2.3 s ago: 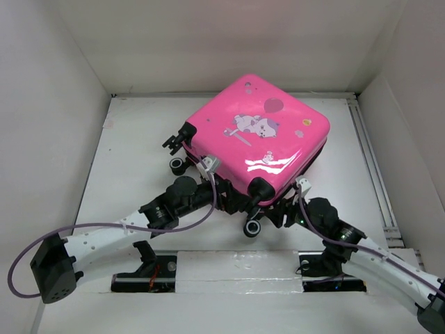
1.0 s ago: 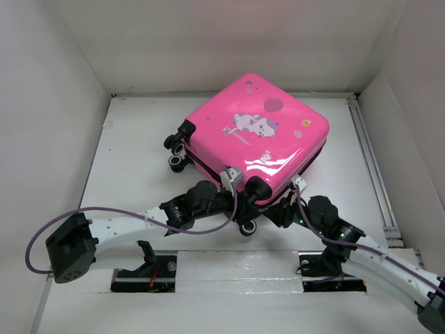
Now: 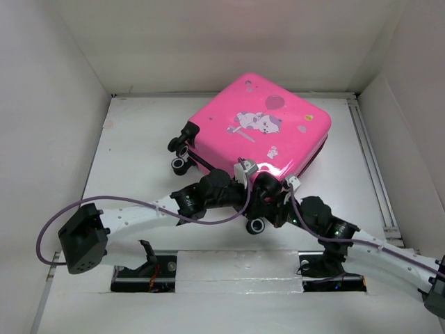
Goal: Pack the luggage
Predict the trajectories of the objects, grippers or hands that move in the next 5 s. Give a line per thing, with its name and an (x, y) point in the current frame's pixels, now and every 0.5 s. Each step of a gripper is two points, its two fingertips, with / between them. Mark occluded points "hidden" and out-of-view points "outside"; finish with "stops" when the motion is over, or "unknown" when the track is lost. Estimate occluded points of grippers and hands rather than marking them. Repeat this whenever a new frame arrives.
pink wheeled suitcase: (256, 139) (260, 131) (265, 121) (262, 123) (261, 124) (261, 124) (261, 125) (261, 125) (259, 124) (263, 126) (276, 130)
robot's left gripper: (260, 199)/(271, 210) (278, 187)/(289, 194) (295, 173)/(308, 173) (285, 169)/(305, 173) (218, 120)/(239, 118) (163, 139)/(176, 125) (178, 132)/(187, 121) (181, 128)/(185, 118) (183, 128)/(186, 120) (193, 147)/(198, 141) (217, 162)/(223, 158)
robot's right gripper: (256, 210)/(256, 210) (268, 191)/(268, 191) (279, 180)/(279, 180) (270, 179)/(270, 179) (265, 183)/(265, 183) (265, 185)/(265, 185) (264, 185)/(264, 185) (264, 185)/(264, 185) (264, 186)/(264, 186) (278, 176)/(278, 176) (272, 177)/(272, 177)

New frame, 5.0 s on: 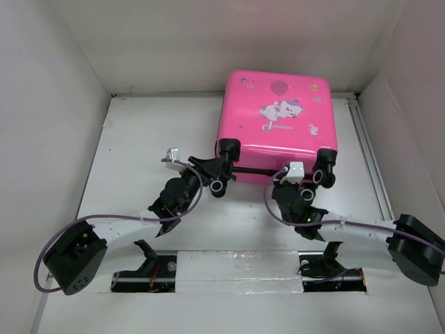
pink wheeled suitcase: (277, 130) (269, 127) (259, 134) (261, 139) (264, 137) (266, 136) (266, 136) (268, 137) (275, 138) stops
robot's left gripper: (217, 162)/(224, 158) (209, 160)/(216, 156) (223, 167)/(224, 167) (193, 169)/(210, 163) (186, 182)/(207, 176) (197, 176)/(217, 175) (205, 177)/(222, 176) (210, 173)/(222, 173) (229, 177)/(240, 179) (221, 169)/(230, 169) (220, 164)/(228, 164)
robot's right gripper: (274, 177)/(274, 177) (260, 173)/(260, 173) (252, 189)/(252, 189) (256, 187)/(256, 187) (267, 181)/(267, 181) (269, 181)/(269, 181) (268, 182)/(268, 182) (264, 186)/(264, 186) (229, 189)/(229, 189) (217, 182)/(217, 182) (216, 190)/(225, 185)

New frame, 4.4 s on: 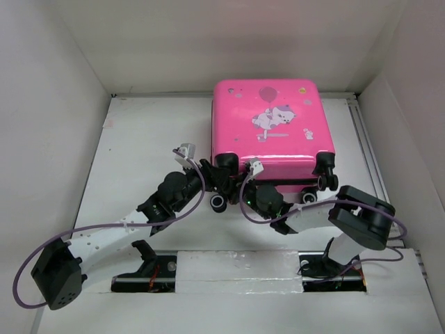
robot's left gripper: (222, 169)/(231, 170) (220, 164)/(228, 164) (199, 166)/(211, 164) (201, 197)/(210, 195) (209, 194)/(218, 193) (215, 186)/(224, 186) (219, 181)/(225, 182) (220, 177)/(223, 178) (213, 176)/(215, 176) (208, 174)/(210, 174) (219, 188)/(231, 191)
robot's right gripper: (217, 183)/(217, 183) (214, 187)/(221, 183) (228, 203)/(241, 194) (222, 194)/(240, 185) (216, 186)/(232, 180) (216, 185)/(232, 179) (215, 186)/(231, 180) (215, 185)/(230, 179) (222, 187)/(238, 181) (232, 193)/(247, 187) (231, 193)/(246, 187)

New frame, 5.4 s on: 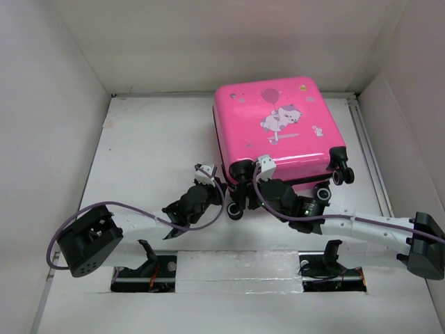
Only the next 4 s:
robot's left gripper: (221, 182)/(226, 183) (223, 176)/(225, 177) (214, 182)/(223, 185) (221, 184)/(230, 188) (226, 183)/(231, 186) (227, 181)/(229, 182) (218, 166)/(220, 166) (174, 151)/(197, 139) (168, 173)/(187, 163)
robot's right gripper: (230, 193)/(245, 187) (230, 194)/(245, 187) (231, 194)/(246, 187) (231, 194)/(246, 187) (231, 194)/(246, 187) (232, 193)/(247, 186) (232, 202)/(245, 194) (224, 203)/(224, 203) (217, 206)/(233, 186)

